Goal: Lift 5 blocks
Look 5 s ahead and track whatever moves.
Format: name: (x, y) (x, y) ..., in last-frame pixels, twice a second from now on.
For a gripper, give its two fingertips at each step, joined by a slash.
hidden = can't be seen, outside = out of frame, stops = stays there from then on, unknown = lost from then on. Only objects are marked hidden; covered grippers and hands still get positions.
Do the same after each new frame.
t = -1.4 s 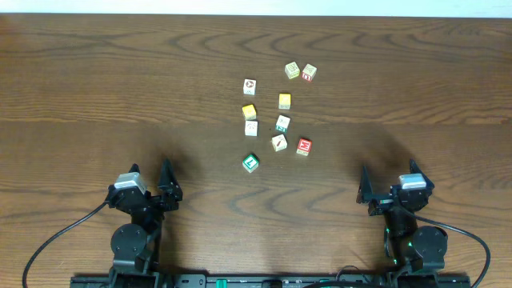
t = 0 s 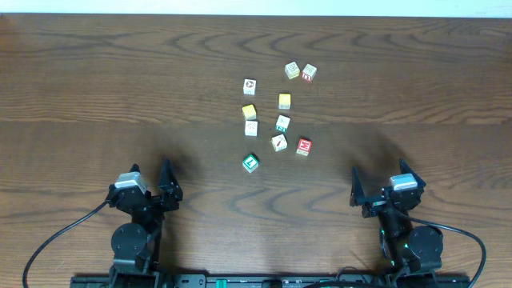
robot's right gripper: (354, 168)/(397, 161) (354, 168)/(397, 161) (354, 168)/(397, 161) (354, 168)/(397, 161) (354, 168)/(397, 161) (345, 173)/(386, 161) (348, 159)/(390, 148) (343, 136)/(384, 126) (343, 142)/(383, 134) (312, 135)/(347, 132) (285, 141)/(314, 145)

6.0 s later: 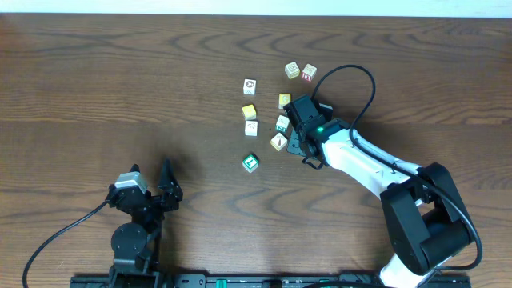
robot's right gripper: (301, 142)/(313, 146) (301, 146)/(309, 147) (295, 161)/(304, 161) (287, 182)/(296, 182) (279, 177)/(305, 180) (258, 152)/(293, 146) (265, 139)/(295, 129) (269, 152)/(288, 141) (269, 145)/(284, 137) (273, 146)/(287, 138) (273, 140)/(285, 133)

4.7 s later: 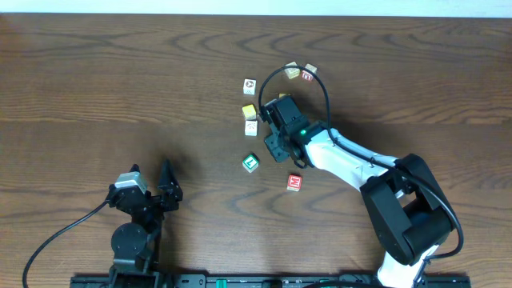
robot's right gripper: (273, 142)/(285, 134) (275, 142)/(285, 135) (280, 144)/(288, 140) (322, 138)/(332, 136) (319, 173)/(328, 174) (313, 184)/(321, 185) (302, 183)/(310, 183) (303, 181)/(311, 181) (304, 183)/(313, 183) (300, 182)/(316, 184) (300, 181)/(320, 183)

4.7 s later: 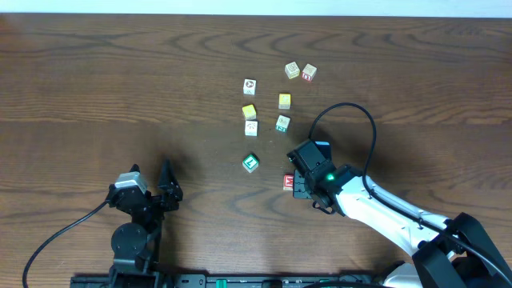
robot's right gripper: (299, 182)/(318, 184) (300, 178)/(320, 180) (298, 163)/(321, 164) (291, 132)/(314, 133) (280, 115)/(298, 118) (278, 120)/(292, 124) (280, 120)/(292, 123) (281, 120)/(293, 123) (282, 122)/(294, 125) (285, 123)/(292, 124) (310, 126)/(319, 127)

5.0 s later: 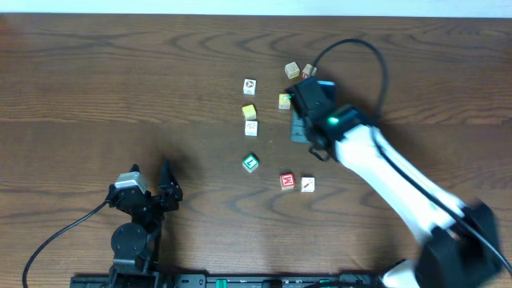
red letter M block: (287, 182) (287, 182) (287, 182) (287, 182) (287, 182) (286, 182) (277, 184) stops
white block with diagonal drawing: (308, 184) (308, 184) (308, 184) (306, 184) (303, 183) (299, 183) (290, 185) stops
robot's right gripper: (310, 126)/(319, 127) (342, 167)/(351, 168) (329, 191)/(337, 192) (318, 186)/(326, 187) (314, 182)/(322, 183) (310, 182)/(317, 182) (298, 185)/(306, 184) (302, 183)/(311, 182) (299, 186)/(316, 185) (301, 183)/(321, 183) (290, 152)/(314, 150)

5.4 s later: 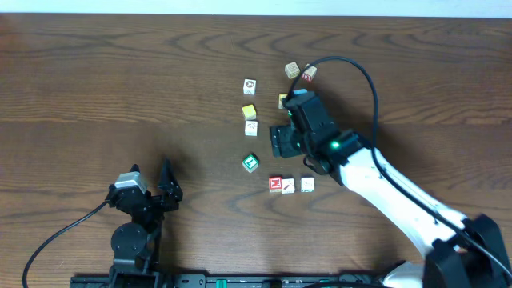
robot's right gripper: (271, 134)/(299, 128) (243, 122)/(266, 120) (247, 126)/(264, 127) (253, 127)/(263, 128) (267, 134)/(274, 133) (325, 130)/(335, 130) (338, 174)/(347, 174) (324, 190)/(333, 191) (316, 185)/(324, 186) (310, 182)/(318, 182) (308, 182)/(319, 183)

